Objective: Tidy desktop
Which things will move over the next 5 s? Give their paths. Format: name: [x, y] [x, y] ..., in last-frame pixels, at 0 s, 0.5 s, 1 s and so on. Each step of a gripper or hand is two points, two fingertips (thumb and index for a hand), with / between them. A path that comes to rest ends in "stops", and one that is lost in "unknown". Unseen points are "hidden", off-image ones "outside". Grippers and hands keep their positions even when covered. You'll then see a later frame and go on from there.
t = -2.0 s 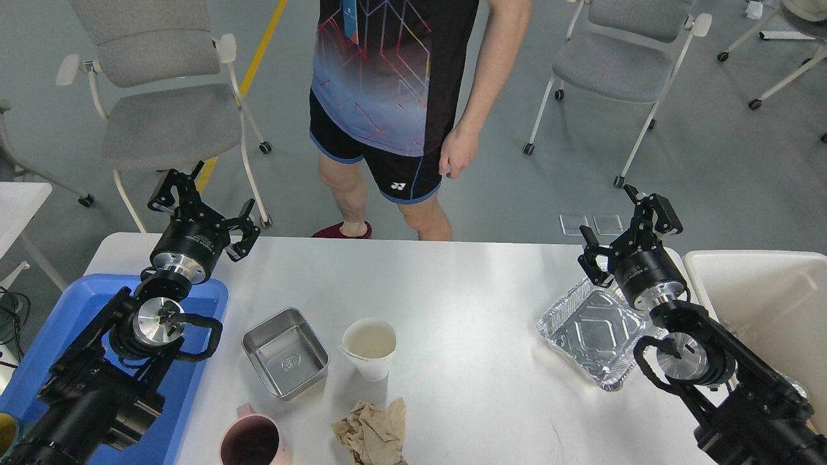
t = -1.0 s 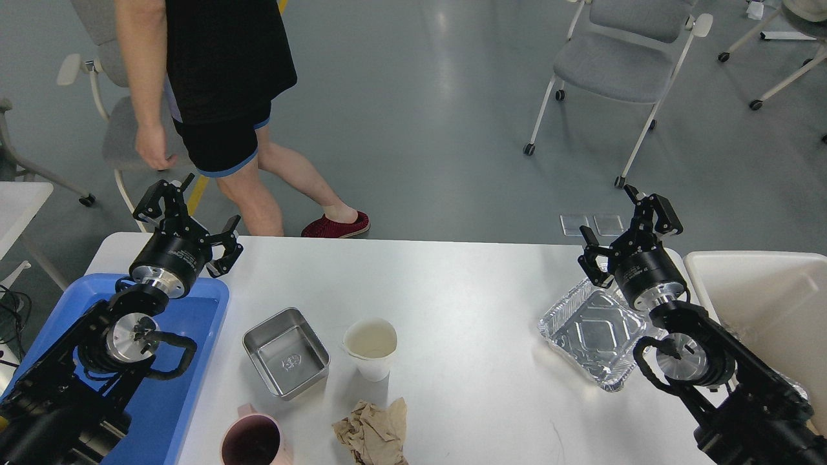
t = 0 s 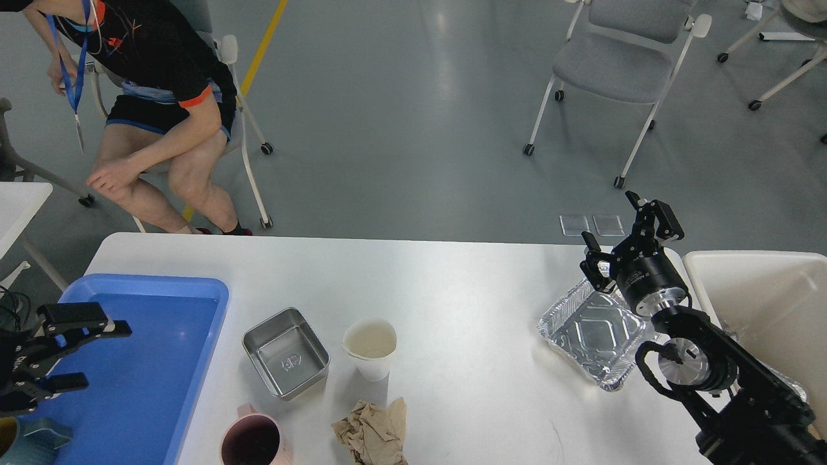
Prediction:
pink mug: [255, 442] [255, 442] [255, 442] [255, 442] [255, 442] [255, 442] [256, 440] [244, 428] [185, 380] [126, 350] [108, 425]
hand on the left: [63, 79]/[62, 92] [69, 65]/[53, 76] [61, 34]/[39, 35] [61, 32]/[41, 32] [80, 83]/[65, 95] [78, 95]/[68, 106] [70, 77]/[58, 86] [59, 39]/[44, 42] [77, 93]/[72, 104] [91, 137]/[91, 157] [57, 105]/[70, 121]
hand on the right: [96, 173]/[88, 185] [104, 75]/[93, 87] [133, 36]/[122, 49] [143, 49]/[133, 61] [147, 49]/[138, 56] [121, 22]/[108, 26] [117, 0]/[105, 1] [133, 3]/[122, 3] [119, 22]/[107, 28] [107, 40]/[94, 50] [54, 100]/[35, 110]
robot's left gripper: [143, 323]/[106, 369] [101, 341]/[56, 390] [114, 342]/[70, 389] [237, 399]/[192, 423] [250, 419]/[206, 440] [252, 434]/[222, 445] [234, 444]/[233, 444] [220, 434]/[220, 434] [143, 324]/[143, 324] [92, 352]/[92, 352] [71, 434]/[70, 434]
robot's right gripper: [626, 188]/[586, 225] [625, 188]/[586, 225] [625, 191]/[586, 228] [630, 196]/[591, 233] [639, 199]/[600, 236] stops

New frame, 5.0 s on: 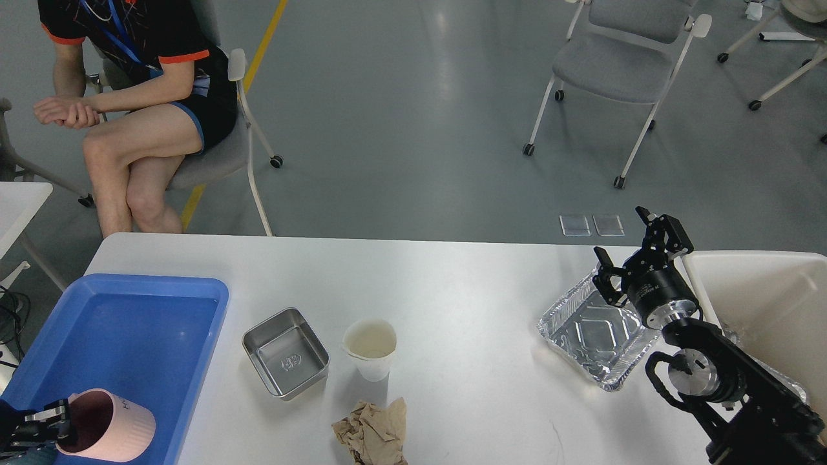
small steel tray: [286, 354] [286, 354] [286, 354] [286, 354] [286, 354] [286, 354] [286, 354] [286, 354] [273, 344] [179, 250] [137, 241]
hand on the left: [57, 105]/[71, 120] [54, 112]/[63, 129] [52, 119]/[58, 139] [45, 122]/[50, 145] [51, 110]/[58, 131] [75, 90]/[83, 110] [81, 85]/[89, 106] [51, 101]/[58, 123] [45, 104]/[53, 130] [37, 113]/[43, 137] [92, 83]/[100, 103]
hand on the right: [54, 99]/[35, 110] [53, 105]/[35, 116] [51, 110]/[34, 123] [43, 112]/[26, 126] [55, 102]/[38, 119] [79, 85]/[64, 102] [85, 80]/[69, 96] [54, 95]/[35, 110] [47, 98]/[28, 112] [39, 106]/[21, 119] [94, 78]/[76, 89]
robot's left gripper: [68, 430]/[67, 430] [87, 436]/[56, 451] [97, 412]/[49, 443] [81, 301]/[33, 328] [96, 208]/[50, 229] [274, 326]/[237, 347] [266, 349]/[241, 369] [260, 352]/[252, 358] [248, 352]/[248, 352] [163, 255]/[163, 255] [115, 210]/[115, 210]
robot's right gripper: [637, 204]/[599, 241] [635, 205]/[598, 242] [633, 205]/[595, 242] [628, 205]/[590, 241] [620, 206]/[582, 243] [620, 208]/[583, 244] [620, 212]/[583, 248] stops

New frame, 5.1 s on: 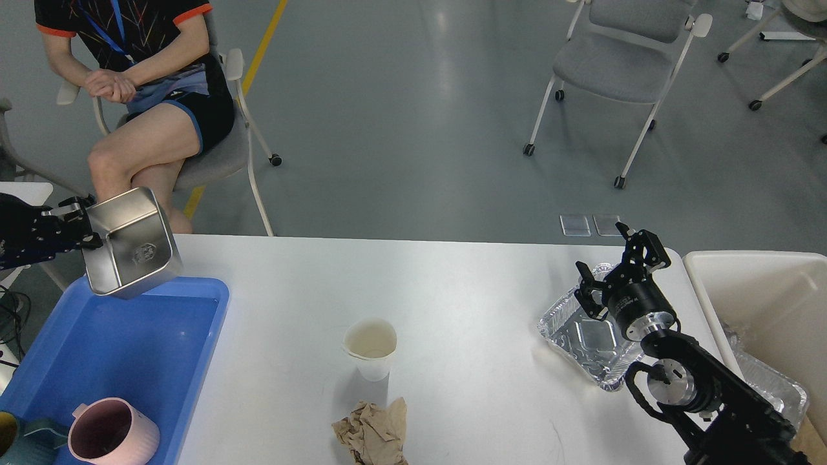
small steel tray: [132, 243] [118, 298] [145, 333] [142, 334] [163, 318] stops
hand on the left: [103, 76]/[112, 96] [116, 62]/[126, 80] [119, 68]/[131, 87] [119, 68]/[131, 89] [119, 70]/[130, 91] stops
hand on the right: [106, 72]/[88, 83] [124, 60]/[107, 71] [125, 66]/[110, 79] [123, 66]/[105, 78] stops
robot's left gripper: [104, 223]/[104, 223] [74, 308]/[74, 308] [109, 344]/[104, 349] [108, 325]/[77, 362] [159, 240]/[143, 287] [220, 153]/[236, 202] [253, 171]/[296, 201] [261, 209]/[305, 238] [250, 236]/[294, 265] [251, 240]/[295, 268] [248, 244]/[292, 272]
robot's right gripper: [617, 219]/[580, 255] [611, 221]/[575, 257] [613, 224]/[577, 260] [611, 223]/[576, 259] [608, 224]/[573, 260] [608, 224]/[573, 260] [605, 220]/[572, 258] [610, 216]/[602, 262] [688, 268]/[714, 316] [714, 306]/[753, 345] [605, 315]/[632, 360]

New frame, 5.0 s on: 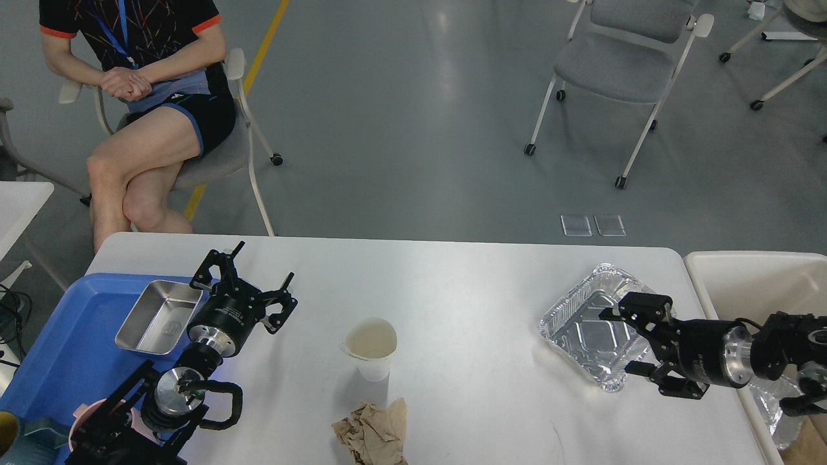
aluminium foil tray: [606, 328] [606, 328] [606, 328] [603, 321] [548, 315] [552, 309] [548, 277] [509, 250] [425, 273] [429, 290] [438, 283]
robot's left gripper: [248, 244]/[292, 273] [247, 249]/[290, 277] [247, 253]/[289, 282] [247, 260]/[289, 288] [246, 265]/[288, 293] [245, 266]/[287, 295] [245, 264]/[287, 293] [243, 265]/[284, 294] [268, 283]/[303, 318] [303, 302]/[327, 344] [286, 288]/[294, 337]
robot's right gripper: [602, 314]/[628, 360] [553, 304]/[561, 359] [553, 324]/[551, 378] [566, 344]/[567, 356] [580, 347]/[581, 355] [583, 352]/[583, 352] [591, 317]/[591, 317] [561, 265]/[561, 265] [483, 268]/[483, 268] [486, 290]/[486, 290] [491, 288]/[491, 288]

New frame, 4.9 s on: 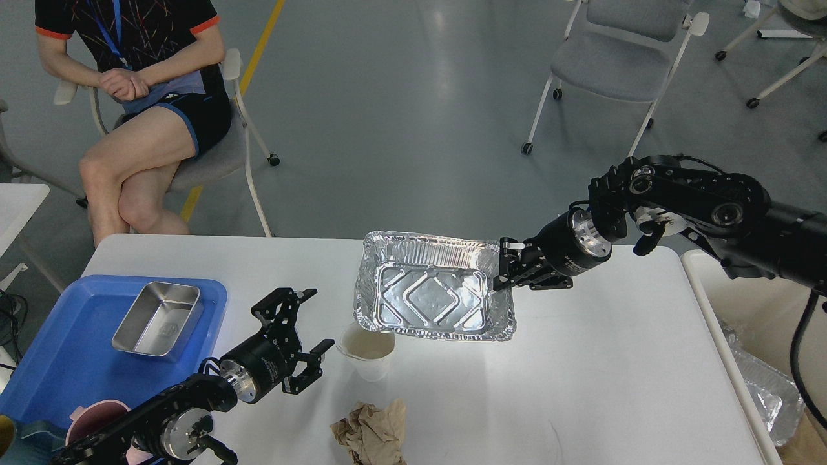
aluminium foil tray: [434, 287] [450, 271] [461, 260] [471, 259] [477, 261] [482, 263] [483, 264] [482, 263] [482, 261] [475, 262] [473, 262]
white paper cup: [370, 349] [370, 349] [370, 349] [370, 349] [370, 349] [370, 349] [332, 285] [268, 177] [232, 80] [464, 182] [459, 206]
robot's left gripper: [311, 289]/[324, 336] [182, 274]/[171, 325] [191, 289]/[159, 325] [323, 304]/[286, 327] [371, 335]/[335, 353] [353, 335]/[334, 343] [346, 332]/[346, 332] [239, 241]/[239, 241] [200, 86]/[200, 86] [445, 181]/[439, 184] [457, 216]/[419, 237]
robot's right gripper: [490, 286]/[490, 286] [508, 283]/[508, 283] [514, 269]/[514, 269] [528, 270]/[528, 270] [539, 275]/[539, 275] [539, 275]/[539, 275] [541, 277]/[541, 277] [540, 278]/[540, 278] [538, 275]/[538, 275] [531, 271]/[531, 271] [529, 272]/[529, 272]

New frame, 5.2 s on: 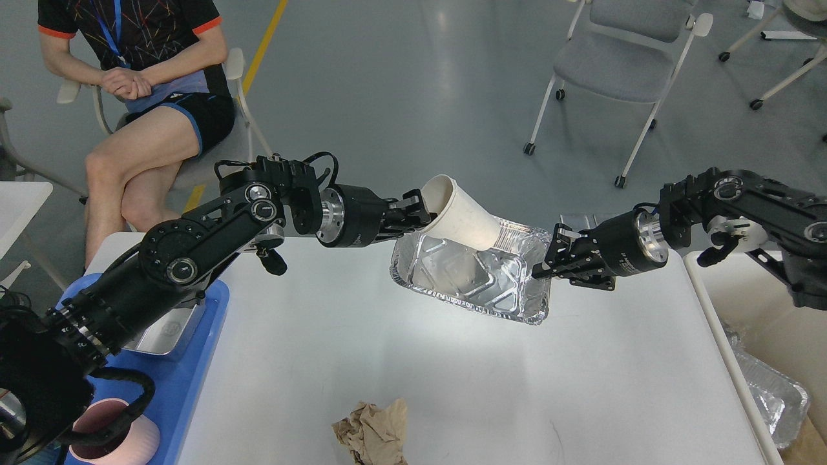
aluminium foil tray: [472, 262] [472, 262] [473, 262] [473, 262] [478, 260] [476, 260] [477, 262] [481, 267] [485, 272] stops
white paper cup: [457, 216] [458, 216] [461, 222] [466, 251] [472, 273] [473, 274] [476, 276] [481, 281] [486, 287] stops
crumpled brown paper: [372, 434] [372, 434] [372, 434] [372, 434] [372, 434] [372, 434] [374, 434] [383, 438] [392, 441] [397, 443] [384, 440]
robot's left gripper: [451, 207]/[411, 230] [451, 207]/[411, 229] [453, 207]/[413, 229] [458, 205]/[417, 226] [386, 145]/[347, 168] [231, 218]/[190, 240] [340, 348]/[300, 370] [347, 389]/[305, 410] [386, 411]/[347, 427] [383, 427]/[375, 429] [351, 416]/[351, 416]
robot's right gripper: [529, 272]/[529, 272] [529, 272]/[529, 272] [531, 273]/[531, 273] [531, 273]/[531, 273] [536, 272]/[536, 272] [535, 273]/[535, 273] [536, 273]/[536, 273] [542, 282]/[542, 282] [543, 283]/[543, 283] stops

